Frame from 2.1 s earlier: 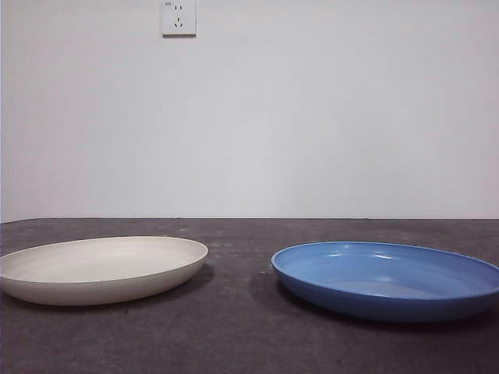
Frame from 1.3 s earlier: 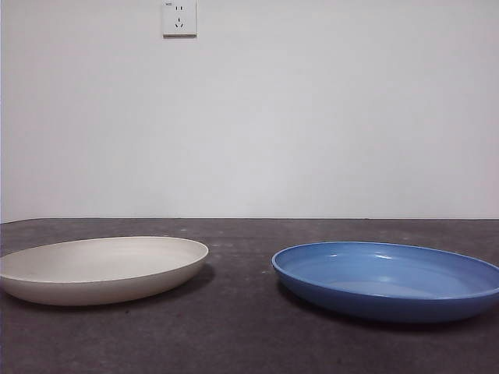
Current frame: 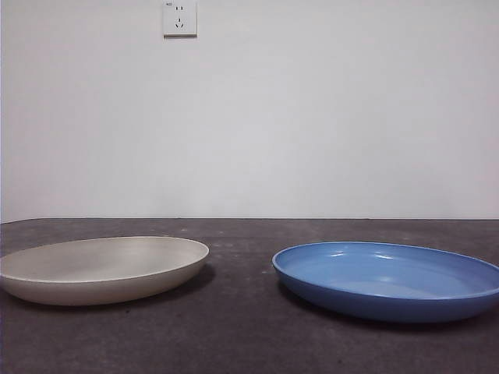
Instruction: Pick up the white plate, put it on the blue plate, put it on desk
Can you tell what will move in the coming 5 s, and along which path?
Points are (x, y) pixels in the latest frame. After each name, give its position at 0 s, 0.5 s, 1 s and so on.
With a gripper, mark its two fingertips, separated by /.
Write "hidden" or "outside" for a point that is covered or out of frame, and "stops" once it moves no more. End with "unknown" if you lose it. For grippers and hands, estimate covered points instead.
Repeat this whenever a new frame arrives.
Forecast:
white plate: (102, 270) (102, 270) (102, 270) (102, 270) (102, 270) (102, 270) (102, 270) (102, 270) (103, 264) (131, 228) (195, 168)
left gripper: outside (34, 6)/(0, 32) (58, 26)/(0, 57) (66, 127)/(0, 160) (74, 189)/(0, 221) (76, 208)/(0, 240) (63, 226)/(9, 257) (47, 250)/(9, 270) (28, 260)/(14, 265) (52, 231)/(43, 235) (112, 169)/(103, 174)

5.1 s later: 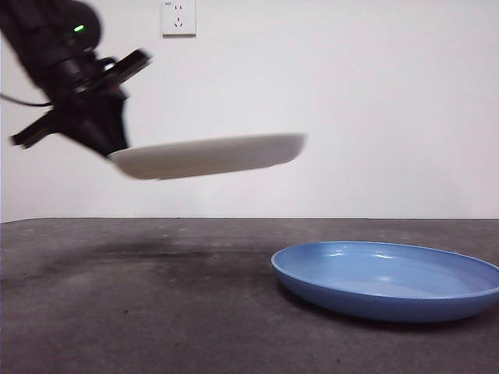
white plate: (207, 156) (319, 128) (362, 185) (385, 254) (400, 254) (391, 260) (385, 264) stops
left gripper: (125, 157)/(115, 161) (224, 139)/(217, 146) (263, 183)/(254, 187) (283, 233)/(273, 235) (298, 234)/(287, 234) (296, 237)/(282, 236) (313, 229)/(273, 237) (330, 198)/(258, 224) (312, 112)/(243, 149) outside outside

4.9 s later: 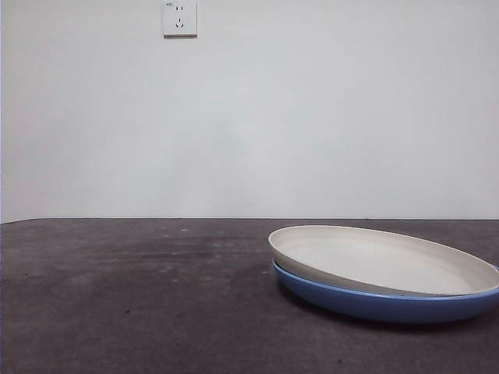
white plate: (384, 265) (384, 265) (384, 265) (384, 265) (384, 265) (384, 265) (384, 265) (380, 263) (363, 244) (307, 218) (246, 232)
blue plate: (388, 281) (388, 281) (388, 281) (388, 281) (388, 281) (388, 281) (388, 281) (385, 279) (368, 257) (312, 229) (251, 244)
right gripper: outside outside outside (478, 89)/(497, 124) (429, 185)/(497, 224) (414, 232)/(490, 269) (419, 254)/(483, 282) (453, 269)/(468, 278) (441, 241)/(454, 249) (391, 211)/(403, 217) (336, 226)/(349, 232)

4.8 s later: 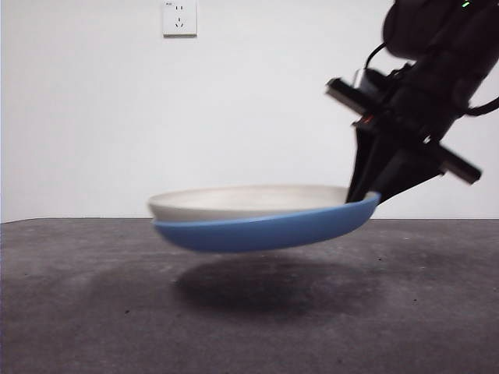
white plate: (261, 212) (234, 251) (239, 261) (242, 265) stops
blue plate: (267, 222) (239, 264) (243, 276) (245, 281) stops
right gripper: (349, 205)/(362, 211) (322, 244)/(340, 251) (311, 246)/(355, 266) (320, 163)/(388, 192) outside outside outside outside outside outside outside

